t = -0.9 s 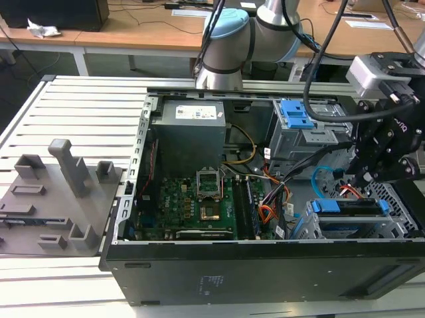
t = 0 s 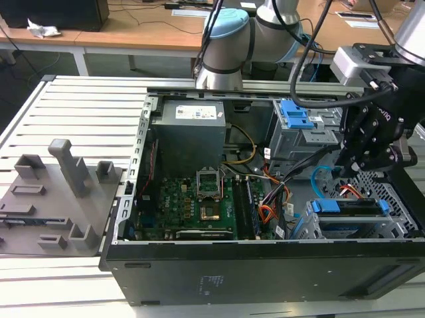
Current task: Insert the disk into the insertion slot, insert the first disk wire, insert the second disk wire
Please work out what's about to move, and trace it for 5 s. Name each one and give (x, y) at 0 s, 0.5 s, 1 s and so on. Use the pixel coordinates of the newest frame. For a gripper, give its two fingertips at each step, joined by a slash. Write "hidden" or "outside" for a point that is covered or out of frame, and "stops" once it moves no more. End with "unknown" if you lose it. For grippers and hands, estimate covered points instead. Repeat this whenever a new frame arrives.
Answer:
blue SATA data cable: (321, 178) (321, 178) (321, 178) (321, 178) (322, 177) (323, 176) (324, 176) (325, 178) (327, 180) (329, 181) (330, 183)
gripper: (339, 165)/(344, 175) (334, 164)/(340, 175) (330, 165)/(335, 175) (328, 165)/(334, 176) (329, 166)/(334, 175) (330, 169)/(332, 172) (338, 170)/(340, 174) (341, 178)/(344, 182) (342, 181)/(343, 184) (343, 186)/(345, 189) (347, 193)/(349, 197)

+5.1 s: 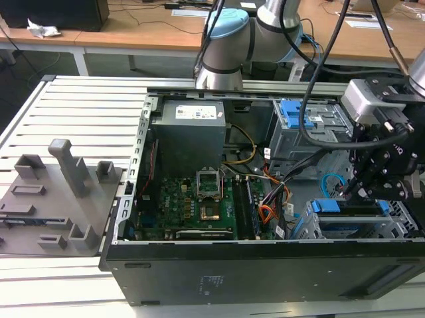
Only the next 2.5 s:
gripper: (348, 194)/(349, 198) (349, 197)/(351, 200) (350, 199)/(351, 203) (349, 199)/(351, 203) (353, 191)/(357, 199) (362, 183)/(363, 186)

